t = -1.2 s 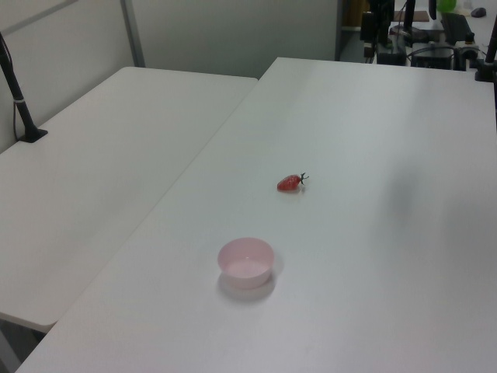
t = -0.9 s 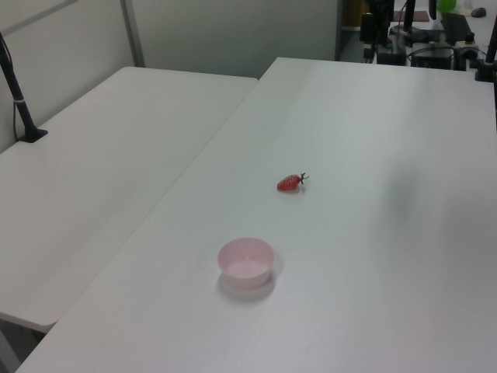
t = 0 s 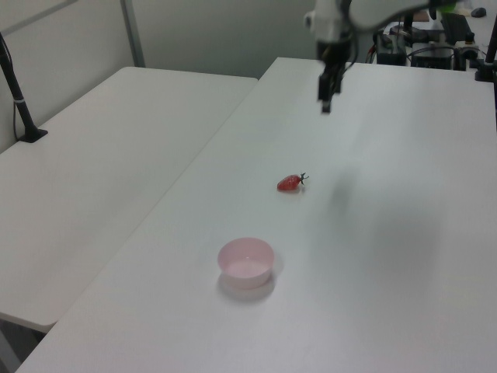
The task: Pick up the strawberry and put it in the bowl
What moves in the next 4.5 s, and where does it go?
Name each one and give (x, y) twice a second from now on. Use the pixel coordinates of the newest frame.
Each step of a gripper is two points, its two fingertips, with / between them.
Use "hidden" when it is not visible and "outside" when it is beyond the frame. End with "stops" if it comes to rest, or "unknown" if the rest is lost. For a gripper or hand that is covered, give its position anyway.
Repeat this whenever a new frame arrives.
red strawberry: (290, 183) (290, 183) (290, 183) (290, 182) (280, 177) (254, 179) (243, 231) (245, 264) (248, 272) (248, 272)
gripper: (334, 96)/(325, 115) (306, 147)/(297, 165) (300, 173)/(292, 191) (297, 181)/(293, 191) (287, 174)/(283, 183) (264, 177)/(259, 186) (248, 227)/(240, 237) (251, 220)/(233, 245) (298, 123)/(279, 143) (361, 60)/(346, 74)

